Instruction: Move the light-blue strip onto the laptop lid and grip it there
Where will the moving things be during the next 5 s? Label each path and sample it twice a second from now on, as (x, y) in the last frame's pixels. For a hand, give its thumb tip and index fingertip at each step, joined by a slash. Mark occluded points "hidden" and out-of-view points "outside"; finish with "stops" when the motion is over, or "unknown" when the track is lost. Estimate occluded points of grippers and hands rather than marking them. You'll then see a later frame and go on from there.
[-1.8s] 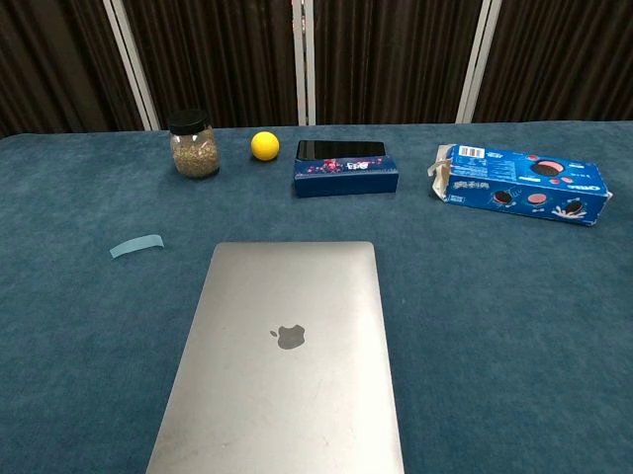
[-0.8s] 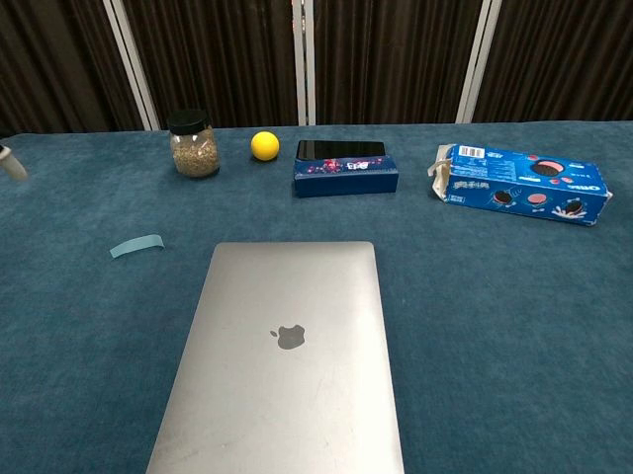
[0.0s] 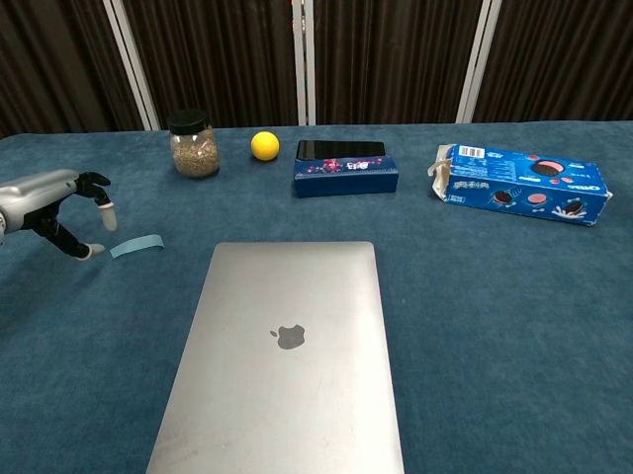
light-blue paper strip: (136, 244) (139, 241) (170, 252) (171, 256) (171, 259) (178, 256) (178, 249) (183, 237) (207, 232) (247, 265) (272, 317)
left robot hand: (104, 248)/(112, 229) (116, 252)/(121, 239) (125, 246)/(129, 233) (135, 256)/(140, 243) (144, 265)/(149, 252) (154, 265)/(160, 254) (159, 259)/(163, 255) (160, 240)/(164, 235) (180, 224)/(184, 220) (221, 243)/(227, 240) (253, 282)/(259, 281)

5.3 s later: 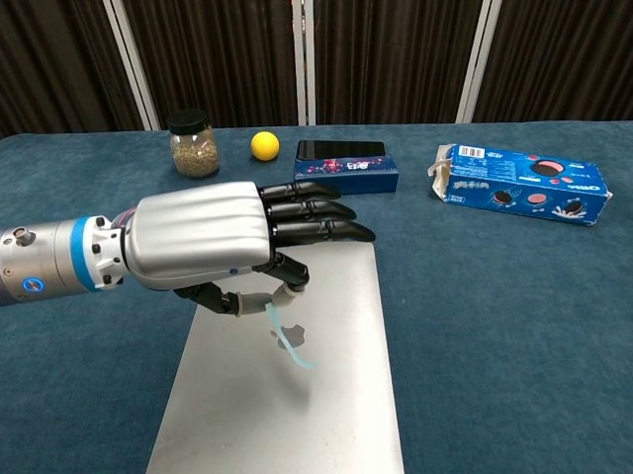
light-blue paper strip: (284, 341) (296, 362) (299, 366) (299, 366) (299, 366) (299, 366) (299, 366) (298, 369) (298, 374) (310, 368) (314, 364)
left robot hand: (270, 301)/(276, 301) (251, 289)/(347, 219) (167, 192)/(234, 71) outside outside outside outside outside outside outside outside
right robot hand: outside outside outside outside (521, 226)/(447, 253) (408, 296)/(361, 329) (375, 329)/(337, 358) (364, 338)/(331, 365) (356, 338)/(324, 362) (361, 342)/(332, 366) (360, 334)/(331, 358)

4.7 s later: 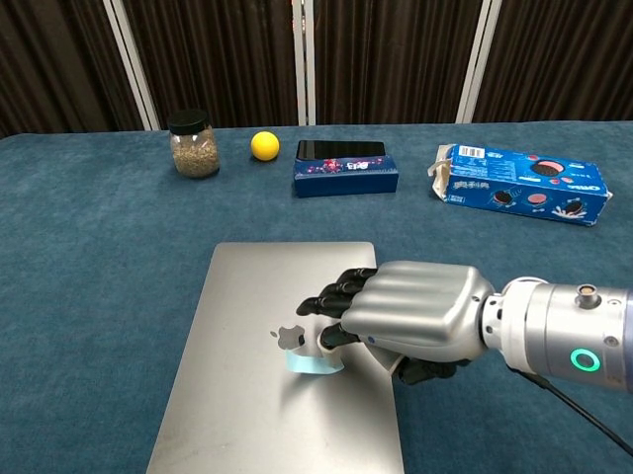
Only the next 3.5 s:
right robot hand: (364, 341)/(334, 365) (358, 329)/(328, 354) (354, 328)/(325, 353) (357, 332)/(329, 356) (359, 332)/(331, 357) (361, 335)/(333, 359) (365, 341)/(337, 364) (369, 338)/(338, 359)

